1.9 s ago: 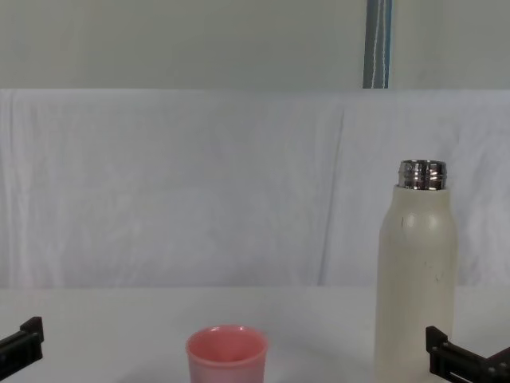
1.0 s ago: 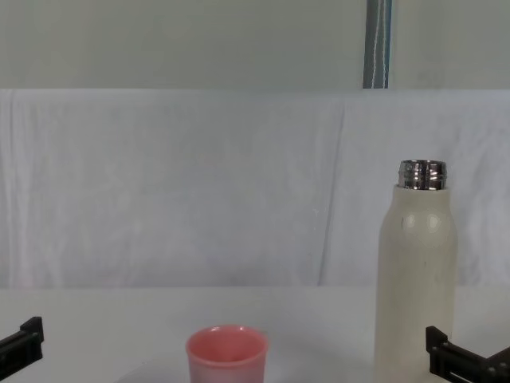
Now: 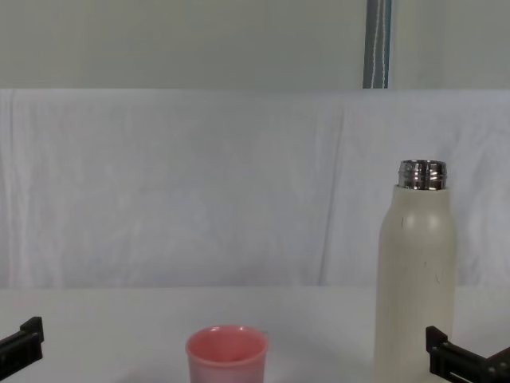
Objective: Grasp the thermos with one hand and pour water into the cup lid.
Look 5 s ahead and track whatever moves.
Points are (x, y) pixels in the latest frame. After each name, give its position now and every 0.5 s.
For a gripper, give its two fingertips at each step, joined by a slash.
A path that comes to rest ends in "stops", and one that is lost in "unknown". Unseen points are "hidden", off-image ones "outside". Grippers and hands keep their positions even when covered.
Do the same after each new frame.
robot's right gripper: (428, 327)/outside (428, 327)/outside (428, 327)/outside (428, 327)/outside (428, 327)/outside (428, 327)/outside (418, 324)/(498, 312) (408, 319)/(482, 305) (396, 303)/(465, 291) (391, 307)/(457, 296) (390, 314)/(455, 306)

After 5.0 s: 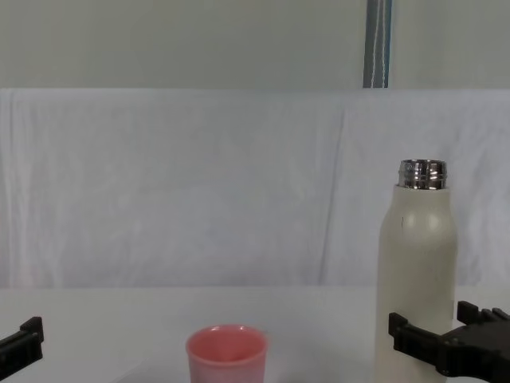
cream thermos bottle: (417, 283) (417, 283) (420, 281) (418, 281) (416, 281) (418, 279) (419, 277) (420, 270) (421, 238) (412, 222) (393, 242)
robot's right gripper: (390, 314)/(455, 306) (379, 312)/(442, 304) (376, 308)/(438, 301) (372, 307)/(433, 300) (374, 307)/(432, 300) (375, 307)/(433, 300) (375, 307)/(433, 300) (379, 292)/(437, 285) (382, 268)/(440, 246) (383, 266)/(440, 221) (374, 289)/(424, 231)

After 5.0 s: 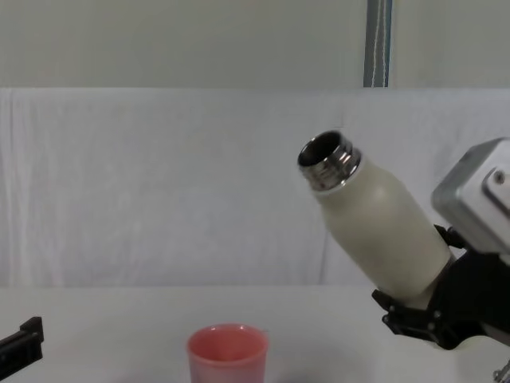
cream thermos bottle: (393, 242) (375, 248) (364, 254) (365, 265) (363, 278) (357, 284) (354, 285) (350, 285) (347, 284) (339, 283) (332, 282)
robot's right gripper: (374, 289)/(424, 231) (364, 293)/(404, 228) (361, 292)/(393, 225) (364, 302)/(393, 234) (367, 318)/(392, 247) (364, 319)/(385, 248) (363, 317)/(380, 246) (360, 314)/(375, 244) (359, 310)/(372, 240) (351, 309)/(363, 240) (343, 309)/(354, 239)

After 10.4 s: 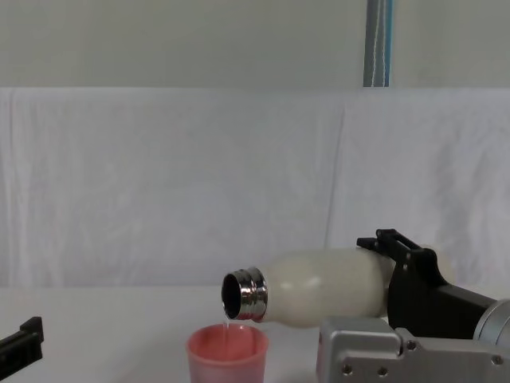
cream thermos bottle: (339, 287) (339, 293) (344, 278) (366, 257) (392, 236) (416, 229) (436, 245) (446, 265) (447, 264) (444, 272) (442, 275)
robot's right gripper: (350, 311)/(359, 242) (349, 320)/(359, 250) (349, 312)/(370, 244) (352, 286)/(392, 227) (365, 266)/(416, 224) (383, 255)/(439, 231) (392, 271)/(449, 258) (402, 286)/(460, 277) (403, 282)/(460, 275) (402, 291)/(458, 282) (401, 292)/(457, 285)

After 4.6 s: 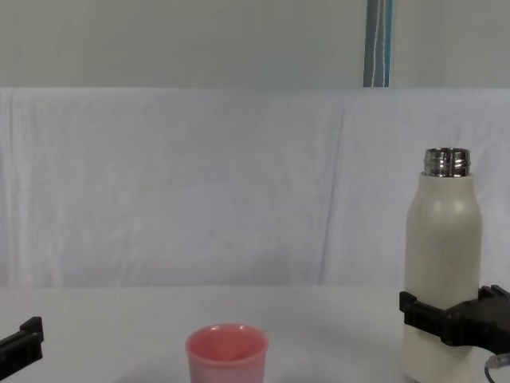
robot's right gripper: (401, 292)/(458, 283) (400, 293)/(457, 285) (399, 297)/(455, 289) (399, 298)/(455, 289) (398, 298)/(457, 288) (398, 298)/(457, 288) (397, 299)/(456, 288) (399, 305)/(458, 293) (410, 313)/(470, 301) (426, 314)/(489, 302) (447, 295)/outside

